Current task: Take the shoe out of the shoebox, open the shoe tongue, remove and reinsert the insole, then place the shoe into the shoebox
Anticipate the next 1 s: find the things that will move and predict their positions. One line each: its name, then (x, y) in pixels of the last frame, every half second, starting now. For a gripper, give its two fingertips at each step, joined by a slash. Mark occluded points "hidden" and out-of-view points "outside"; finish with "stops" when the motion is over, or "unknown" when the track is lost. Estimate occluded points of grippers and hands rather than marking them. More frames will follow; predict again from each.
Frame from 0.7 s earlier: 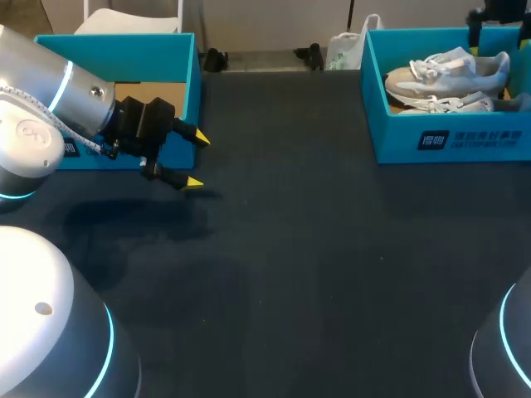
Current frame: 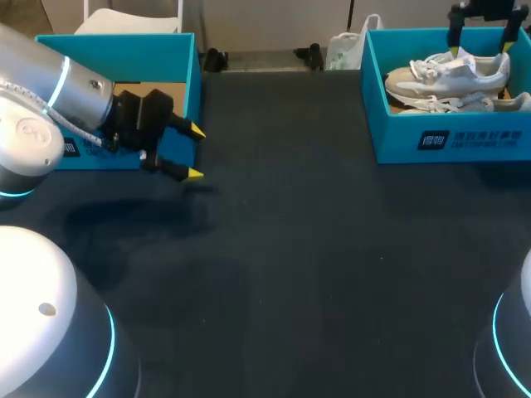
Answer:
robot's left gripper: (201, 141)/(200, 175) (188, 117)/(205, 145) (171, 103)/(203, 119)

